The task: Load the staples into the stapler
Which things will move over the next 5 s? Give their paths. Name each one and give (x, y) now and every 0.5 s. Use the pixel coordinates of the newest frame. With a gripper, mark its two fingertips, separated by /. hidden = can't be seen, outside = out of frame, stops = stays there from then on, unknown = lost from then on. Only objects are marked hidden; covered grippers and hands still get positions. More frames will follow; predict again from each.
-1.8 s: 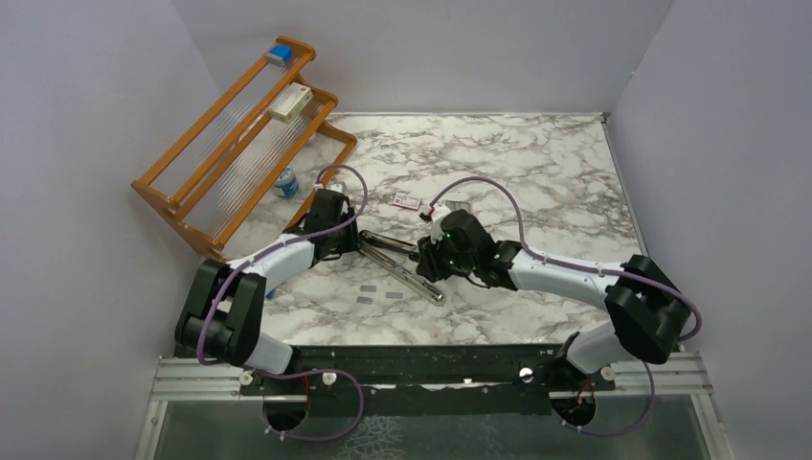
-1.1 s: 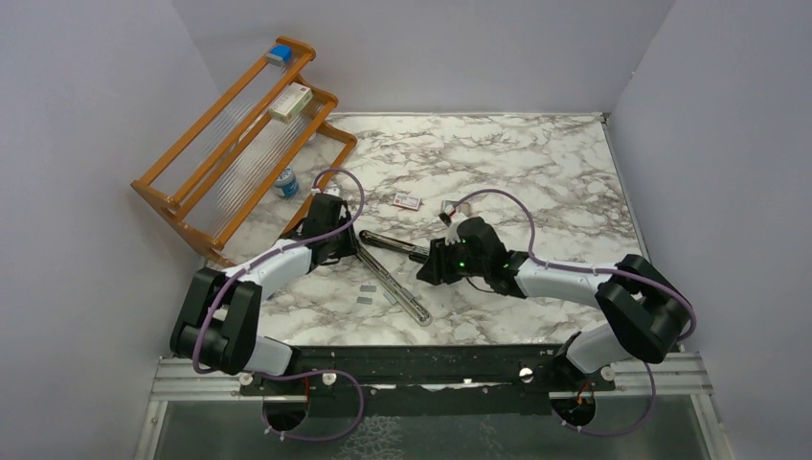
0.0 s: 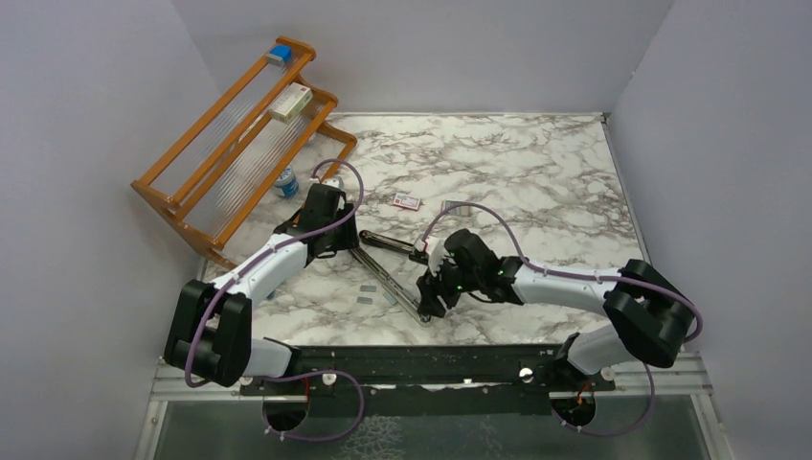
robot's left gripper: (338, 241)/(357, 239) (335, 243)/(354, 241) (333, 238)/(353, 238) (333, 238)/(353, 238) (344, 238)/(364, 242) (351, 260)/(370, 262) (352, 262)/(370, 264) (356, 255)/(374, 257) (374, 267)/(390, 270) stops
robot's right gripper: (418, 311)/(426, 296) (417, 310)/(425, 297) (415, 294)/(421, 284) (418, 283)/(424, 270) (418, 268)/(427, 256) (425, 271)/(435, 262) stops

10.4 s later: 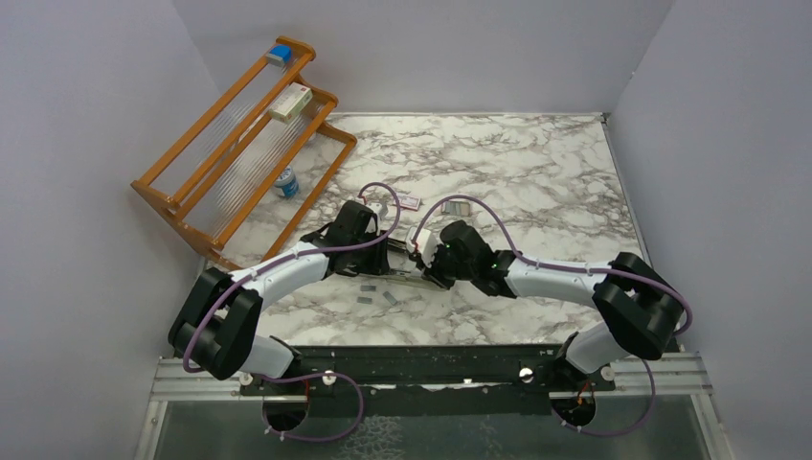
robot's left gripper: (377, 267)/(388, 269) (377, 267)/(388, 268) (377, 267)/(388, 268) (377, 267)/(388, 268) (377, 267)/(388, 268) (377, 267)/(388, 269) (377, 267)/(388, 268) (377, 266)/(388, 268) (377, 266)/(388, 268) (376, 266)/(388, 267) (378, 247)/(393, 250)
robot's right gripper: (423, 275)/(424, 273) (421, 276)/(423, 272) (422, 278)/(424, 271) (416, 269)/(421, 259) (410, 268)/(415, 259) (413, 273)/(418, 264) (420, 273)/(426, 264) (433, 275)/(438, 266) (442, 277)/(447, 268) (434, 268)/(439, 259) (402, 306)/(411, 292)

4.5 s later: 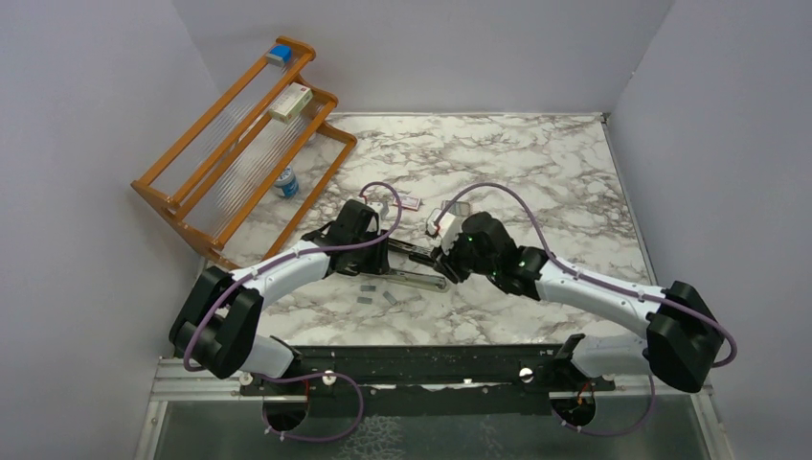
grey staple strip: (390, 297) (390, 297) (390, 297) (390, 297) (390, 297) (390, 299) (391, 302) (399, 291) (417, 259) (416, 269) (416, 269)
robot's left gripper: (376, 266)/(388, 268) (378, 247)/(393, 250) (362, 236)/(379, 239) (359, 236)/(376, 239) (358, 236)/(375, 239) (358, 236)/(375, 239) (358, 236)/(375, 239) (358, 237)/(374, 240) (361, 246)/(377, 248) (367, 257)/(381, 260) (371, 262)/(384, 264)
robot's right gripper: (434, 267)/(439, 259) (402, 305)/(411, 292) (395, 311)/(408, 297) (390, 309)/(401, 298) (388, 306)/(397, 299) (388, 304)/(394, 299) (390, 302)/(392, 300) (393, 292)/(395, 289) (423, 261)/(424, 259) (422, 270)/(422, 268) (423, 270)/(423, 267)

